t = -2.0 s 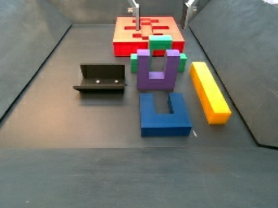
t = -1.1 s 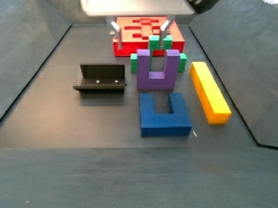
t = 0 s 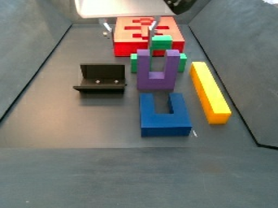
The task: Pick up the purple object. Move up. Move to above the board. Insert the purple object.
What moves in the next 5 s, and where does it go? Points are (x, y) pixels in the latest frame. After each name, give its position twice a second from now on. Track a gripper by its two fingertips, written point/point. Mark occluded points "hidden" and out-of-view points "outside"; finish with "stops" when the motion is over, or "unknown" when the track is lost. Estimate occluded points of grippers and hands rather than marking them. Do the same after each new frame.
purple U-shaped block: (157, 70) (157, 70) (157, 70) (156, 69) (153, 68) (153, 68) (153, 68) (152, 54) (157, 18) hidden hidden
gripper: (113, 46)/(147, 45) (118, 51)/(152, 50) (120, 56)/(153, 54) (121, 63)/(154, 61) (129, 63)/(144, 62) (130, 61)/(144, 60) (128, 62)/(143, 61) (129, 47)/(144, 46) outside outside outside

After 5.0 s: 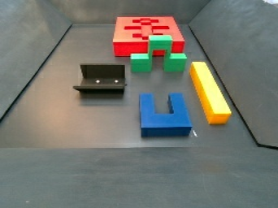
purple U-shaped block: hidden hidden hidden hidden (148, 7) (145, 8) (145, 10) (146, 12) (147, 14) (147, 16) (147, 17)
gripper: outside outside outside outside outside outside (131, 1)/(141, 1) (133, 3)/(142, 4) (133, 7)/(143, 9) (133, 10)/(142, 11) (133, 11)/(142, 12)

